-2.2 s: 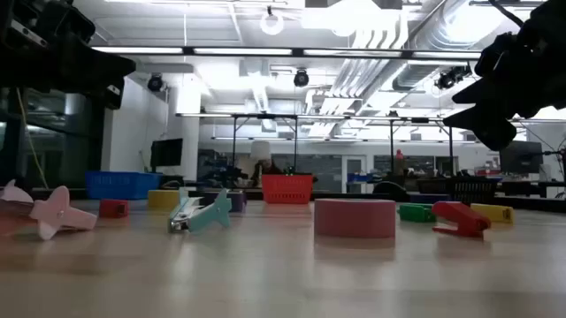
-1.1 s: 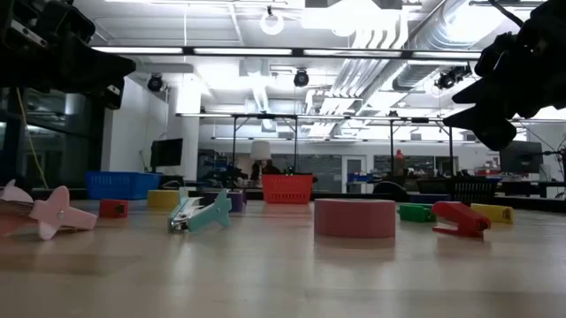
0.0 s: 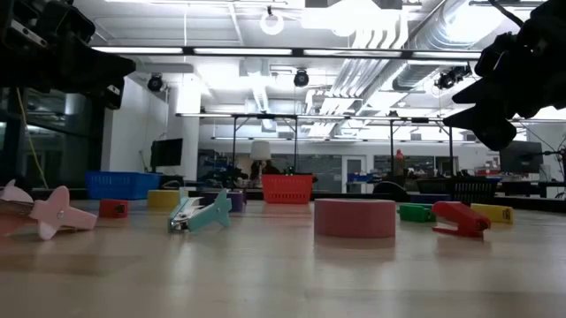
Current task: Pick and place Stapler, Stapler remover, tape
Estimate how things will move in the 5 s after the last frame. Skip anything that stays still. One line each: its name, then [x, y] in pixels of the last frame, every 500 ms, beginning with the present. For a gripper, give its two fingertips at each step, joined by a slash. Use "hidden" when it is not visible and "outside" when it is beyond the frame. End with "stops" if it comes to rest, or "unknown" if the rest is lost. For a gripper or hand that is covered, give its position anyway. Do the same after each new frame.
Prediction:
dark blue tape roll: [430, 201] [430, 201] [430, 201] [430, 201] [430, 201] [430, 201] [430, 201] [430, 201] [430, 201] [429, 201] [405, 181]
robot's right gripper: [452, 102]/[444, 123] [452, 102]/[444, 123] [452, 102]/[444, 123] [453, 84]/[441, 105] [426, 80]/[427, 101] [408, 129]/[424, 142] [422, 175]/[436, 177] [427, 199]/[436, 194] [425, 213]/[428, 208] [428, 212]/[428, 211] [410, 199]/[410, 199]

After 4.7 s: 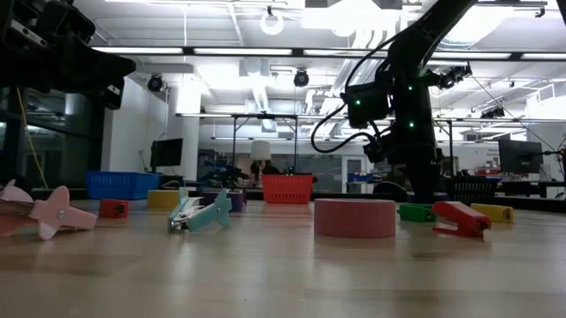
dark blue tape roll: [429, 201] [390, 167] [328, 119] [304, 128] [294, 158] [288, 181] [289, 185] [289, 186] [288, 193] stops
robot's right gripper: [426, 212]/[427, 211] [388, 178]/[389, 178] [309, 101]/[309, 103] [290, 122]/[291, 124] [281, 156]/[283, 157] [280, 178]/[283, 179] [285, 181]/[288, 182] [285, 181]/[288, 182] [283, 181]/[292, 183] [282, 172]/[294, 178] [284, 139]/[292, 145]

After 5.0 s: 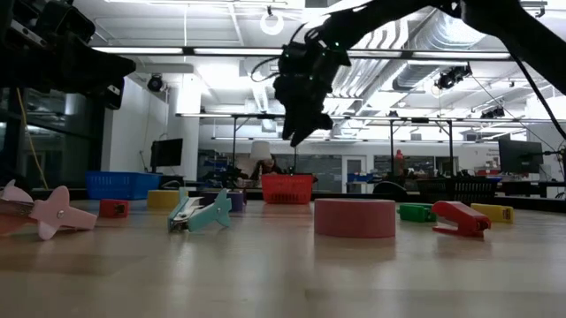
purple tape roll: [223, 201] [223, 201] [223, 201] [223, 201] [223, 201] [223, 201] [223, 201] [227, 202] [248, 196] [262, 176] [277, 155]
robot's right gripper: [284, 138]/[291, 144] [272, 127]/[270, 133] [251, 128]/[241, 130] [228, 165]/[220, 162] [234, 181]/[226, 176] [235, 180]/[231, 178] [226, 194]/[220, 191] [229, 205]/[225, 203] [251, 195]/[250, 194] [281, 152]/[282, 152] [282, 142]/[284, 143]

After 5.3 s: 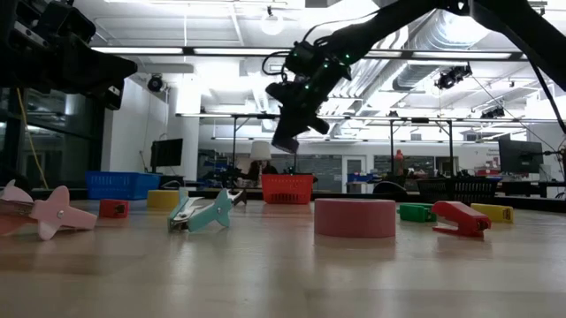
purple tape roll: [285, 144] [286, 166] [287, 180] [287, 184] stops
robot's right gripper: [276, 139]/[277, 141] [276, 162]/[279, 163] [279, 180]/[282, 181] [278, 179]/[285, 181] [277, 174]/[291, 180] [295, 144]/[305, 151] [311, 127]/[316, 136] [331, 130]/[328, 139] [383, 191]/[379, 195] [368, 202]/[371, 206] [356, 184]/[361, 195]

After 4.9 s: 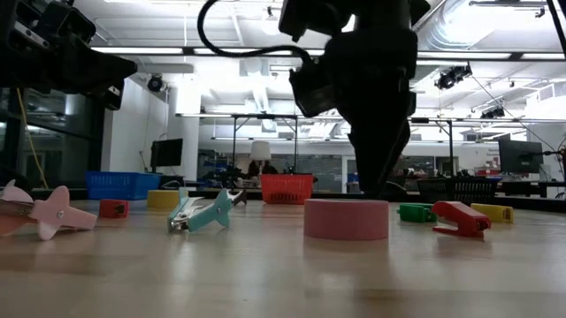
pink tape roll: [346, 219] [346, 219] [346, 219] [346, 219] [353, 206] [350, 187] [312, 143] [289, 113] [284, 126] [284, 150] [284, 163]
robot's right gripper: [365, 189]/[369, 198] [344, 186]/[350, 193] [345, 197]/[350, 200] [346, 215]/[351, 216] [360, 225]/[360, 225] [343, 200]/[343, 201] [307, 146]/[309, 147] [289, 119]/[291, 121] [276, 133]/[279, 134] [285, 168]/[288, 168] [288, 170]/[291, 171]

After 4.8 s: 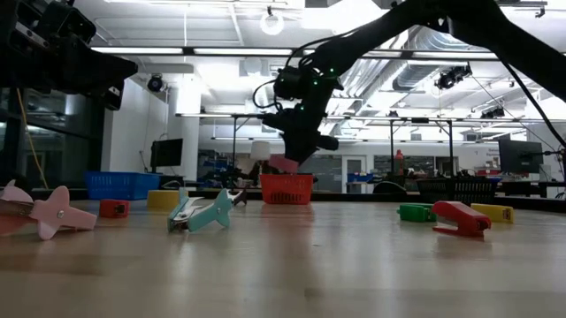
pink tape roll: [284, 163] [285, 163] [284, 168] [284, 177] [285, 182] stops
robot's right gripper: [286, 169]/[289, 170] [287, 170]/[290, 171] [287, 170]/[292, 171] [286, 169]/[293, 171] [286, 168]/[293, 171] [296, 170]/[303, 173] [317, 160]/[323, 163] [347, 156]/[351, 157] [341, 151]/[344, 152] [330, 145]/[333, 146] [326, 141]/[333, 142]

